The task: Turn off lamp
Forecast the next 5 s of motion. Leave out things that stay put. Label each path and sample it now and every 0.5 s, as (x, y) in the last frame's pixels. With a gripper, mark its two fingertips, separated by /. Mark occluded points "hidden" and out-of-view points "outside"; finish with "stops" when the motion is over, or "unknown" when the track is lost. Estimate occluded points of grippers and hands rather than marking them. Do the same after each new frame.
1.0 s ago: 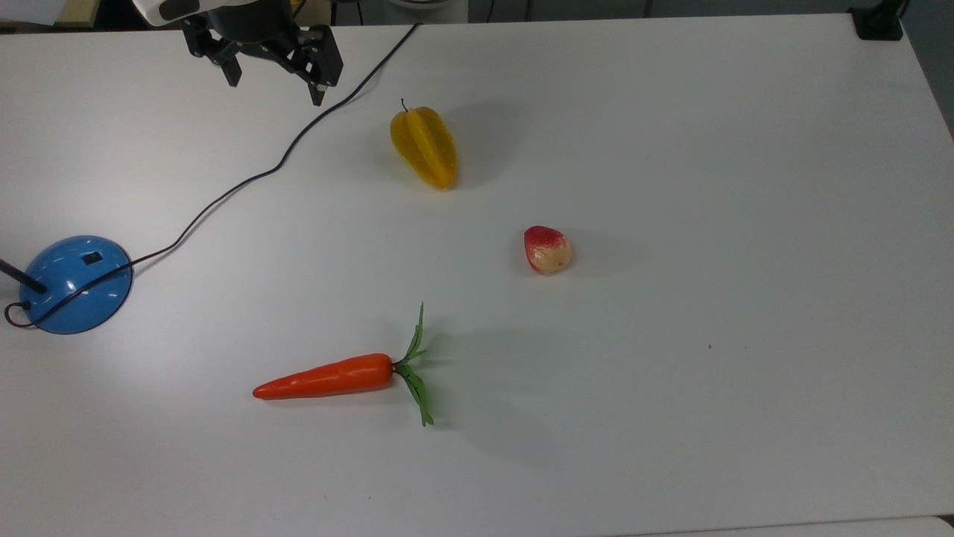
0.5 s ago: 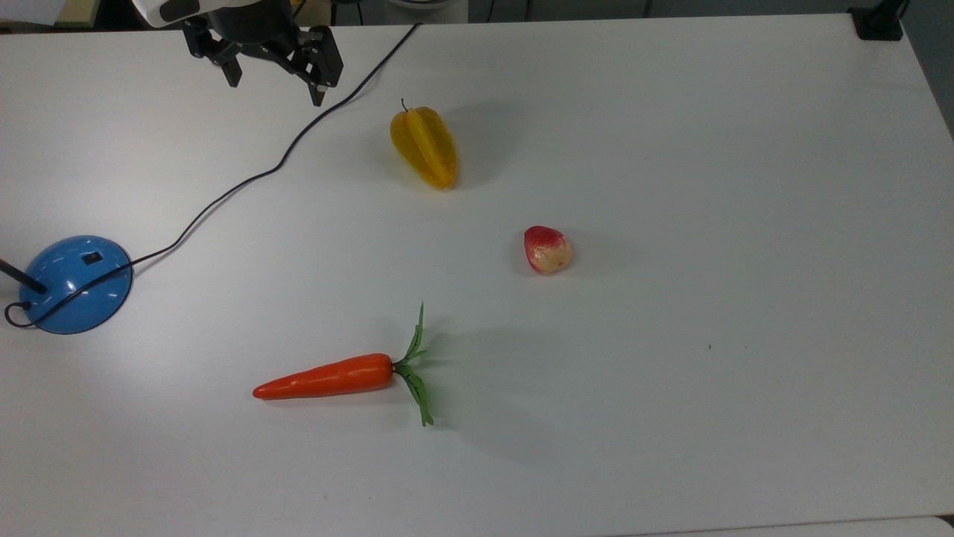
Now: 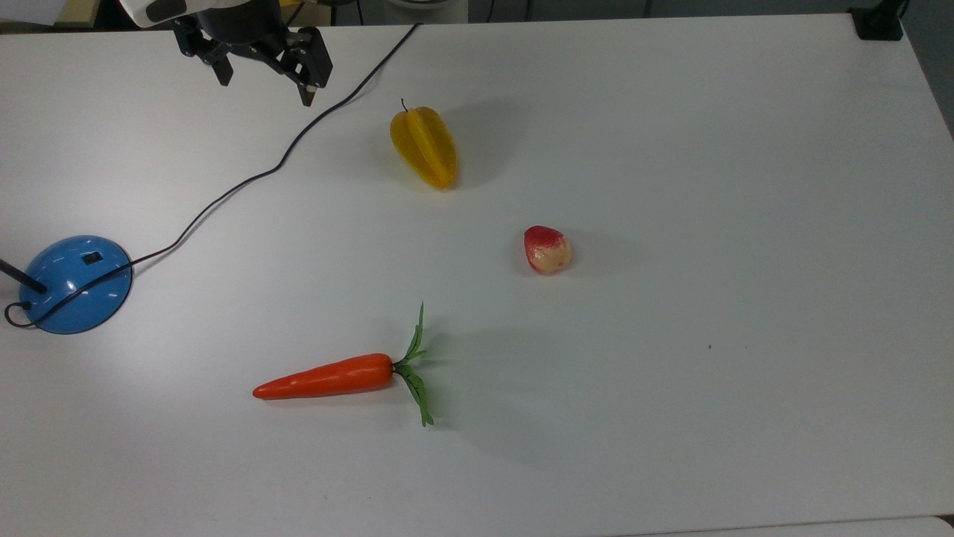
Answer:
gripper: (231, 79)/(306, 97) (216, 81)/(258, 99) (145, 119)/(146, 120) (64, 182)/(65, 182) (55, 225)/(56, 226) (69, 243)/(69, 244) (81, 242)/(82, 243) (93, 248)/(93, 248) (100, 252)/(101, 252) stops

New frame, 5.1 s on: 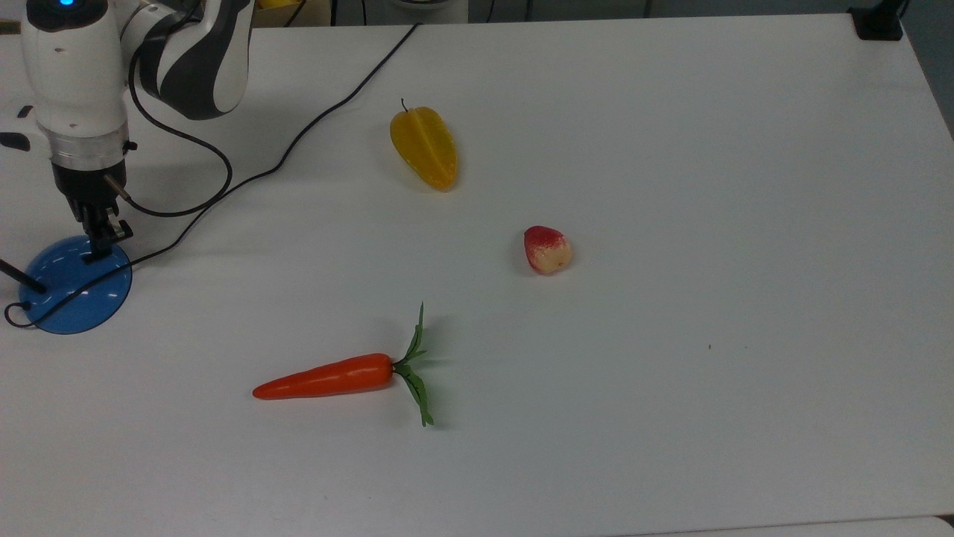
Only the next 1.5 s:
gripper: (103, 252)/(103, 253) (122, 239)/(122, 239) (265, 149)/(266, 149) (342, 79)/(373, 81)

